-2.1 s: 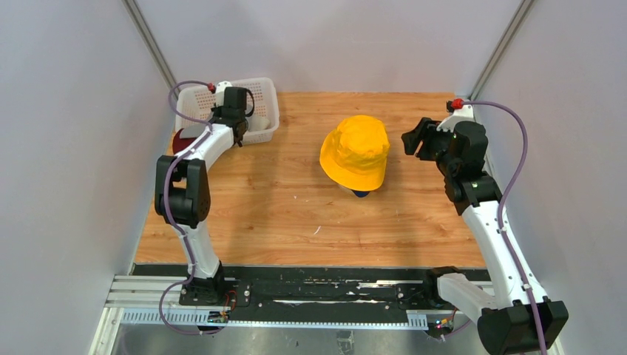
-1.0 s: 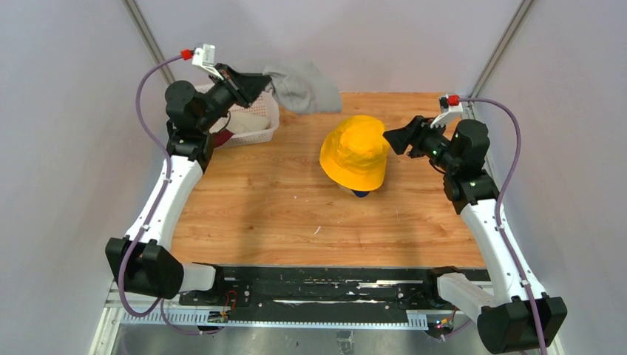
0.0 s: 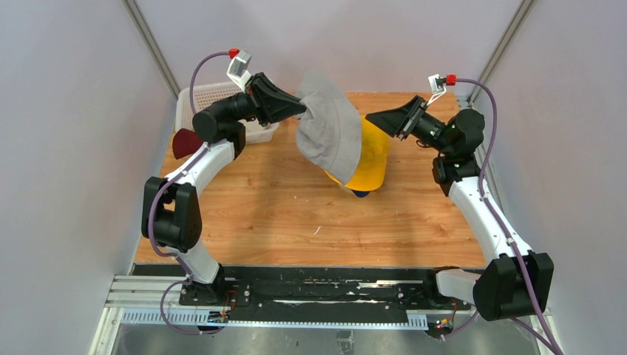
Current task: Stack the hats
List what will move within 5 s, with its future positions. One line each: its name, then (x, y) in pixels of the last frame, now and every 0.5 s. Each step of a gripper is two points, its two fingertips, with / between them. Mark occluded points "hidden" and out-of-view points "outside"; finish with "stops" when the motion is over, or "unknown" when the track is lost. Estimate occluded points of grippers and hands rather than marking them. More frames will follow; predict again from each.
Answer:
grey bucket hat: (329, 127) (331, 129) (328, 128) (328, 127) (324, 124) (315, 121) (302, 119) (295, 121) (303, 130) (302, 130) (287, 126)
robot's left gripper: (306, 106)/(306, 106) (310, 106)/(310, 106) (310, 105)/(310, 105) (310, 105)/(310, 105) (310, 105)/(310, 105) (295, 93)/(295, 93) (268, 85)/(268, 85) (263, 99)/(266, 99) (253, 94)/(268, 95) (252, 94)/(268, 94) (248, 92)/(264, 92)
robot's right gripper: (367, 115)/(370, 114) (361, 117)/(363, 116) (356, 121)/(359, 120) (354, 121)/(357, 121) (341, 123)/(341, 123) (341, 104)/(342, 104) (315, 93)/(315, 93) (309, 105)/(309, 105) (318, 112)/(319, 112) (316, 102)/(316, 102) (296, 98)/(297, 98)

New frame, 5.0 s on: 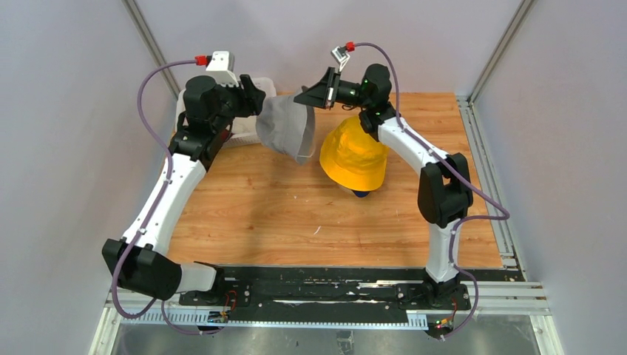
grey bucket hat: (286, 126) (297, 134) (324, 126) (346, 131) (358, 142) (361, 145) (360, 147) stops
robot's left gripper: (247, 92)/(264, 92) (244, 91)/(260, 91) (244, 91)/(261, 91) (250, 98)/(266, 99) (279, 118)/(294, 120) (289, 130)/(304, 132) (307, 136)/(320, 138) (311, 147)/(324, 149) (316, 151)/(328, 152) (318, 158)/(329, 159) (292, 150)/(307, 150)
robot's right gripper: (295, 98)/(295, 98) (306, 106)/(306, 106) (342, 96)/(342, 96) (372, 116)/(372, 116) (389, 136)/(389, 137) (395, 147)/(395, 148) (391, 153)/(391, 153) (389, 154)/(389, 154) (386, 155)/(386, 155) (383, 156)/(383, 156) (397, 144)/(412, 151)

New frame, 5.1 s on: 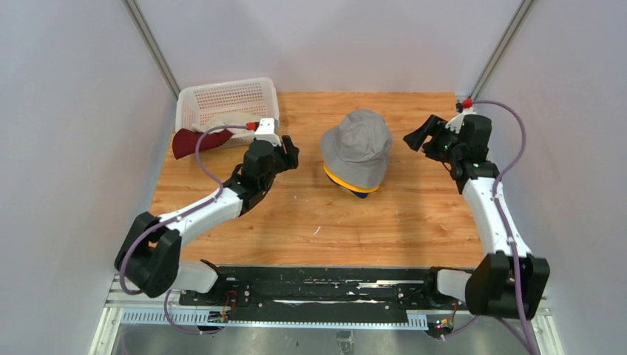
maroon bucket hat: (198, 142) (198, 142) (198, 142) (198, 141) (214, 115) (255, 79) (312, 109) (329, 136) (342, 118) (348, 105) (349, 99)
robot's left gripper: (282, 149)/(297, 148) (215, 143)/(232, 134) (205, 141)/(221, 133) (210, 138)/(212, 138) (208, 97)/(208, 97) (242, 56)/(242, 56) (298, 77)/(298, 77) (321, 106)/(321, 106) (329, 80)/(329, 80) (340, 65)/(340, 65) (333, 64)/(333, 64)
robot's right gripper: (405, 138)/(422, 145) (418, 124)/(437, 129) (413, 127)/(433, 131) (412, 127)/(432, 131) (410, 127)/(429, 131) (402, 125)/(419, 127) (392, 123)/(401, 122) (381, 122)/(382, 122) (379, 129)/(384, 127) (385, 130)/(393, 130) (397, 129)/(407, 130)

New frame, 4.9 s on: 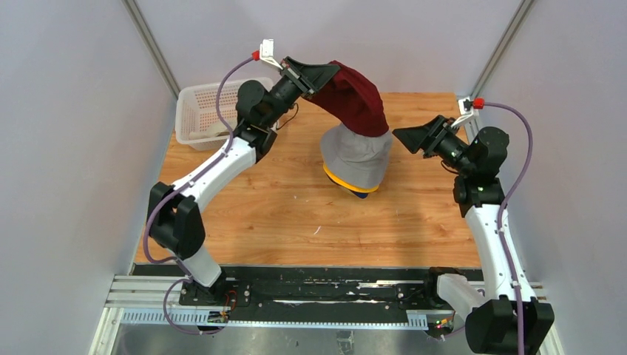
maroon bucket hat: (351, 99) (345, 97) (351, 78) (361, 73) (369, 74) (370, 79) (371, 75) (366, 89) (354, 89) (339, 76) (337, 83)
robot's left gripper: (338, 65)/(338, 65) (327, 66)/(327, 66) (335, 40)/(335, 40) (345, 41)/(345, 41) (353, 41)/(353, 41) (354, 47)/(354, 47) (349, 47)/(349, 47) (326, 76)/(326, 76) (315, 74)/(315, 74) (301, 61)/(301, 60) (303, 67)/(303, 67)
robot's right gripper: (395, 130)/(405, 131) (395, 128)/(402, 130) (395, 120)/(399, 122) (395, 111)/(393, 114) (396, 110)/(394, 112) (396, 105)/(394, 108) (396, 104)/(396, 104) (402, 101)/(402, 101) (400, 98)/(400, 98) (383, 75)/(383, 75) (376, 94)/(375, 94)

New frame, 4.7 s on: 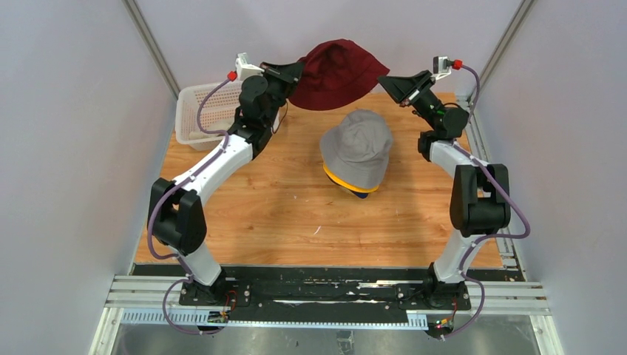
maroon bucket hat: (336, 76) (338, 87) (340, 96) (345, 104) (345, 117) (345, 115) (346, 113) (347, 113) (347, 112) (352, 104) (355, 86)
robot's left gripper: (301, 63)/(301, 62) (306, 70)/(306, 69) (312, 74)/(313, 73) (319, 70)/(321, 66) (335, 69)/(337, 67) (300, 51)/(306, 47) (294, 107)/(304, 106) (282, 122)/(298, 121) (301, 118)/(319, 121) (320, 106)/(320, 106) (331, 75)/(331, 75)
robot's right gripper: (379, 76)/(379, 76) (375, 101)/(375, 101) (379, 116)/(379, 116) (384, 130)/(384, 130) (387, 138)/(387, 138) (388, 128)/(388, 129) (388, 125)/(388, 125) (388, 124)/(388, 124) (388, 124)/(388, 125) (388, 124)/(388, 124) (390, 114)/(389, 115)

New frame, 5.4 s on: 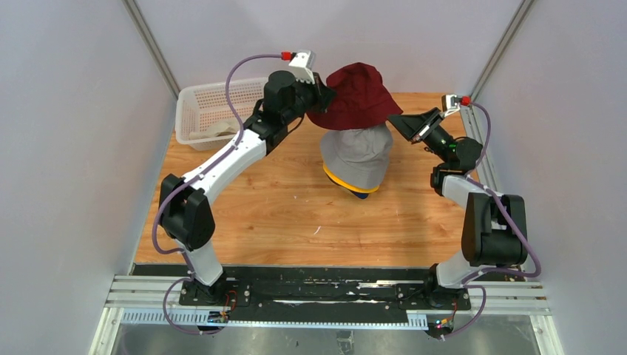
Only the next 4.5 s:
maroon bucket hat: (355, 99) (355, 103) (356, 113) (359, 120) (367, 124) (376, 124) (371, 126) (367, 131) stops
robot's left gripper: (336, 92)/(336, 92) (339, 96)/(339, 96) (341, 98)/(341, 98) (339, 100)/(346, 102) (329, 106)/(343, 108) (327, 97)/(341, 99) (316, 122)/(330, 123) (305, 136)/(319, 136) (310, 141)/(321, 139) (324, 144)/(332, 141)
robot's right gripper: (389, 115)/(389, 115) (390, 125)/(390, 125) (389, 141)/(389, 141) (385, 159)/(385, 159) (395, 161)/(395, 161) (406, 159)/(407, 160) (396, 160)/(397, 160) (372, 172)/(372, 172) (376, 164)/(387, 161) (386, 153)/(398, 153)

